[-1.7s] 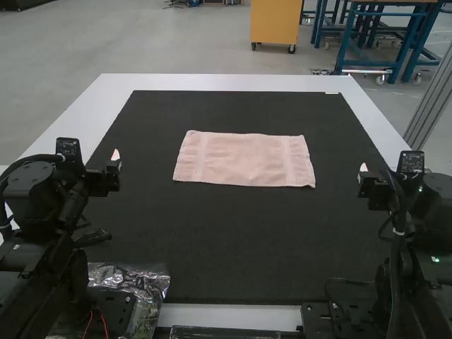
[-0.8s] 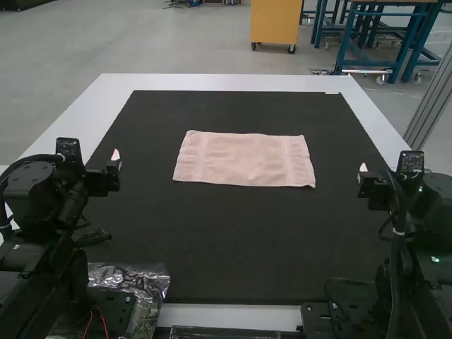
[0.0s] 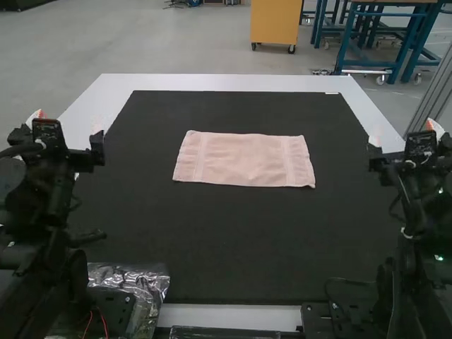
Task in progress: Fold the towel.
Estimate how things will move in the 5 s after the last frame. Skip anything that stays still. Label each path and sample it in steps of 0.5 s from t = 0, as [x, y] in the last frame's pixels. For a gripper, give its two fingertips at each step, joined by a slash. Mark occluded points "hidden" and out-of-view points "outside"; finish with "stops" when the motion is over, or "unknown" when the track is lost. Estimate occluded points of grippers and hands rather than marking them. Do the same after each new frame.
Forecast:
robot's left gripper: [43, 117]/[95, 120] [77, 77]/[119, 81] [131, 130]/[161, 132] [145, 146]/[172, 147] [159, 145]/[185, 147] [164, 144]/[189, 145] [167, 148]/[191, 150] [168, 147]/[191, 149] [184, 148]/[184, 148] [183, 144]/[183, 144] [178, 133]/[178, 133]
robot's right gripper: [375, 134]/[425, 124] [379, 82]/[423, 79] [332, 132]/[364, 130] [307, 153]/[335, 153] [297, 157]/[322, 156] [292, 153]/[316, 152] [294, 154]/[318, 152] [297, 151]/[315, 150] [303, 152]/[303, 152] [304, 150]/[304, 150] [309, 146]/[309, 146]

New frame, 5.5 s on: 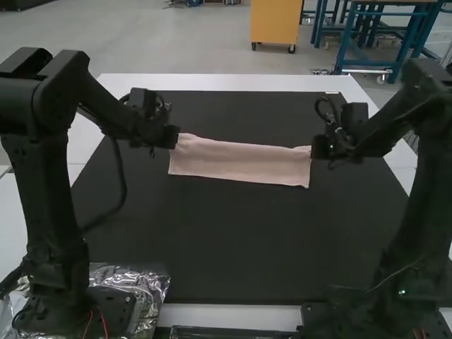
pink towel: [240, 161] [238, 166] [236, 170] [236, 170] [235, 170] [242, 169] [267, 165] [251, 165] [241, 166] [236, 168] [235, 168]
robot's left gripper: [174, 139]/[174, 139] [167, 146]/[167, 146] [149, 167]/[167, 170] [143, 161]/[170, 164] [140, 147]/[167, 148] [139, 145]/[167, 146] [137, 135]/[165, 137] [135, 134]/[163, 137] stops
robot's right gripper: [311, 149]/[311, 149] [310, 161]/[310, 161] [297, 178]/[315, 179] [291, 169]/[314, 170] [284, 175]/[307, 175] [302, 175]/[302, 175] [321, 153]/[321, 153] [267, 155]/[267, 155] [238, 159]/[238, 159] [221, 161]/[223, 160] [219, 144]/[219, 144]

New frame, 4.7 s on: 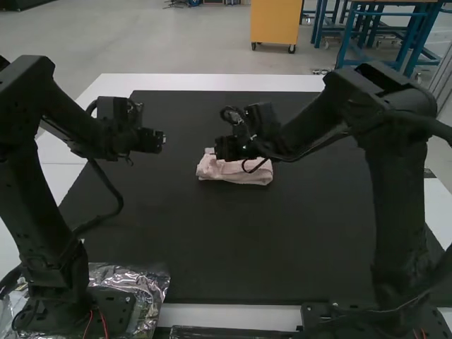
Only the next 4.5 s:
robot's left gripper: [133, 134]/[162, 137] [130, 130]/[159, 133] [127, 119]/[158, 123] [118, 92]/[152, 96] [79, 31]/[125, 38] outside/[56, 19] outside/[33, 35] [73, 113]/[120, 123] [88, 151]/[129, 155] [87, 151]/[128, 155]
robot's right gripper: [208, 153]/[223, 150] [226, 144]/[226, 144] [228, 165]/[228, 165] [234, 149]/[234, 149] [295, 16]/[325, 18] [406, 0]/outside outside [388, 132]/[440, 132] [371, 168]/[415, 166] [341, 174]/[379, 163]

